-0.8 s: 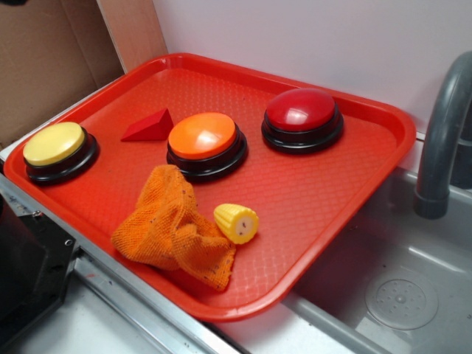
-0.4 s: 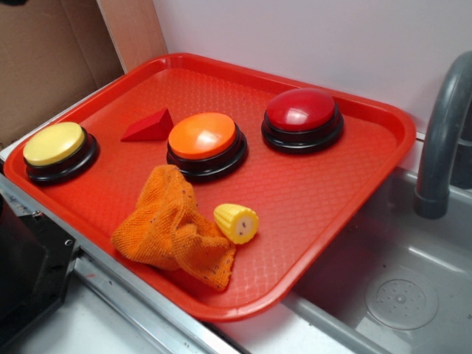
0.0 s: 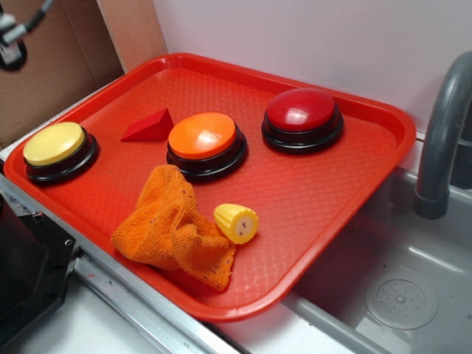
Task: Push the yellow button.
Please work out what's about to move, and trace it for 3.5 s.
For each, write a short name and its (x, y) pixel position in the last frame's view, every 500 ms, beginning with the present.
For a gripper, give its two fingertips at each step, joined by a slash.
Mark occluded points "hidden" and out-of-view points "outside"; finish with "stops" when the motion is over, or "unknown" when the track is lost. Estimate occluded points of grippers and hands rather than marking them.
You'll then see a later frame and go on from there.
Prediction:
robot's right gripper: outside/(15, 68) (14, 106)/(51, 123) (42, 125)/(76, 143) (39, 134)/(72, 151) (31, 102)/(62, 123) (26, 86)/(57, 107) (24, 68)/(52, 90) (14, 48)/(44, 70)

